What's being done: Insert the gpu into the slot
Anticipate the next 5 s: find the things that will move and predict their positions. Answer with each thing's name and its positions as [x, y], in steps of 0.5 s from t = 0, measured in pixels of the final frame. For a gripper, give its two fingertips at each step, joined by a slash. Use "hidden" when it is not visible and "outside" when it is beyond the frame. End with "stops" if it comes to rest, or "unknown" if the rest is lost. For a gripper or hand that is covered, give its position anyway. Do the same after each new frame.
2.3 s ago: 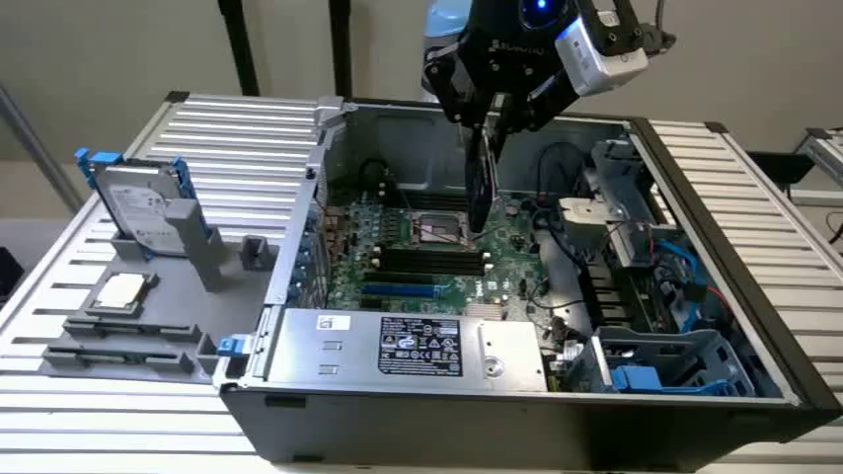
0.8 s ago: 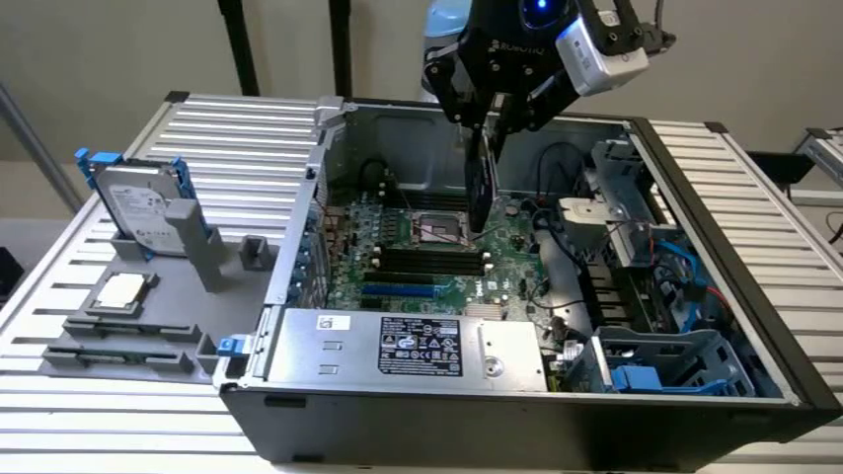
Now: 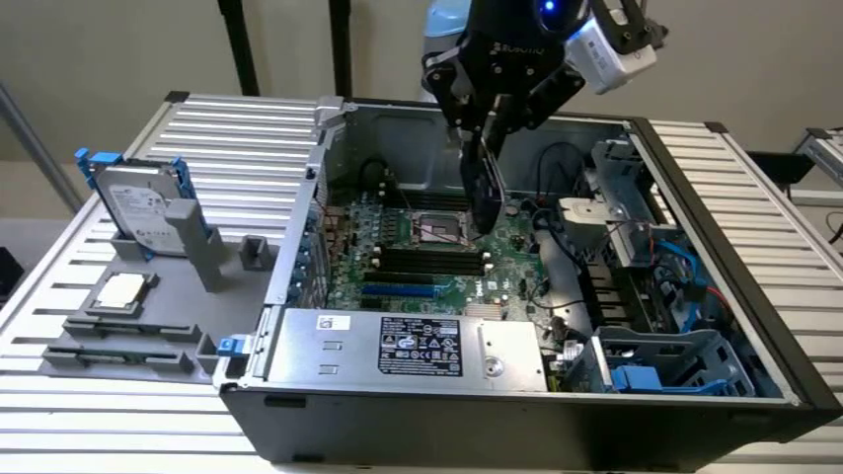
graphics card with black cooler: [479, 176] [479, 176] [478, 176] [476, 176] [475, 176] [472, 176] [469, 177] [466, 177] [463, 178] stops
gripper: [485, 155]/[469, 155] [484, 156]/[468, 157] [482, 157]/[467, 159] [481, 158]/[467, 161] [480, 160]/[466, 163] [478, 161]/[466, 166] [477, 163]/[466, 168] [476, 165]/[465, 171] [475, 167]/[466, 173] stops

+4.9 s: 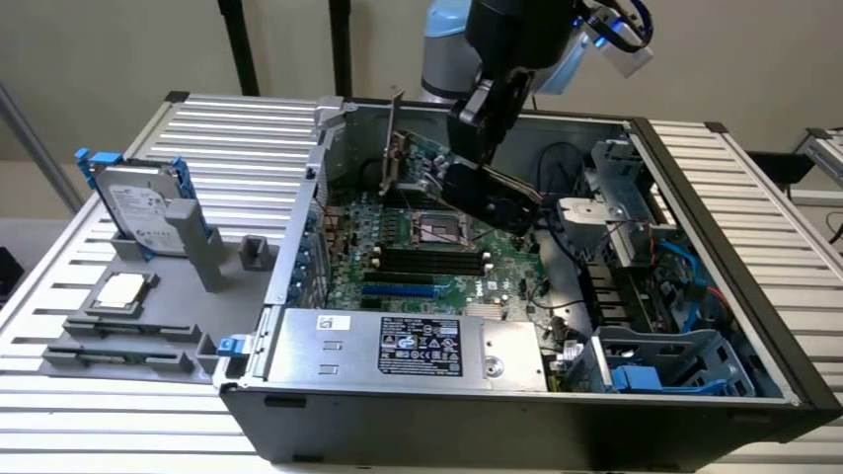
graphics card with black cooler: [461, 182] [460, 185] [459, 188] [458, 191] [457, 196] [454, 201] [446, 208] [436, 214] [425, 220] [412, 226] [409, 235]
gripper: [473, 170]/[466, 178] [472, 172]/[467, 181] [472, 174]/[467, 183] [471, 177]/[468, 187] [470, 181]/[469, 191] [467, 187]/[467, 197] [459, 193]/[458, 203] [449, 199]/[448, 209] [436, 205]/[435, 216] [425, 212]/[424, 223] [422, 221]/[421, 232]

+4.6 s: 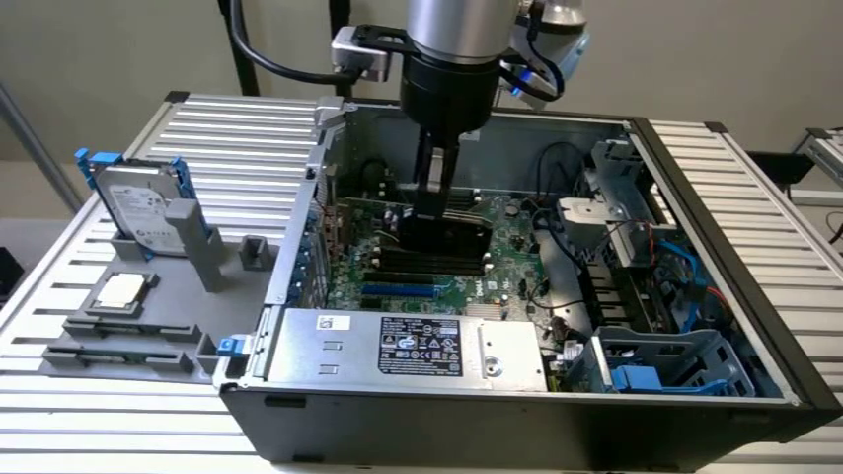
graphics card with black cooler: [411, 228] [408, 237] [406, 244] [404, 249] [401, 254] [398, 258] [395, 261] stops
gripper: [424, 214]/[423, 224] [422, 223]/[421, 234] [420, 231]/[419, 242] [418, 236]/[417, 247] [414, 241]/[413, 252] [412, 245]/[411, 256] [408, 249]/[407, 260] stops

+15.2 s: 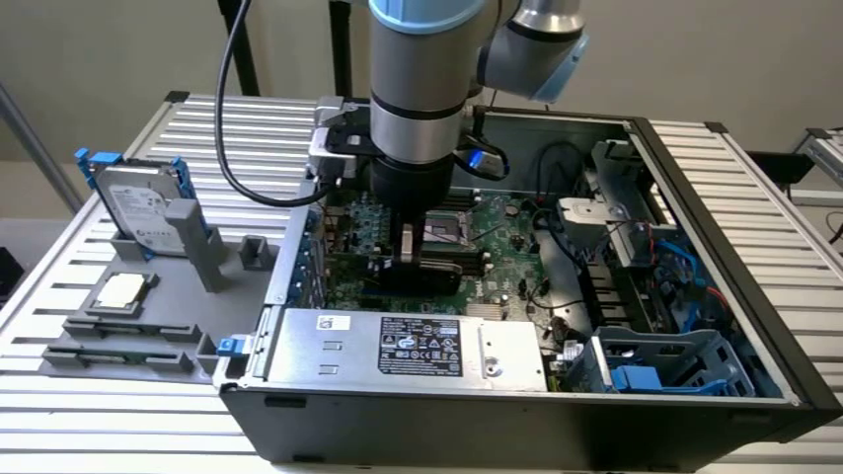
gripper: [403, 262]/[403, 273] [403, 263]/[403, 274] [403, 265]/[403, 275] [404, 264]/[403, 275] [404, 253]/[403, 269] [404, 241]/[404, 257] [401, 235]/[401, 249] [393, 242]/[393, 242] [382, 242]/[382, 242] [370, 242]/[370, 243] [356, 242]/[356, 242]

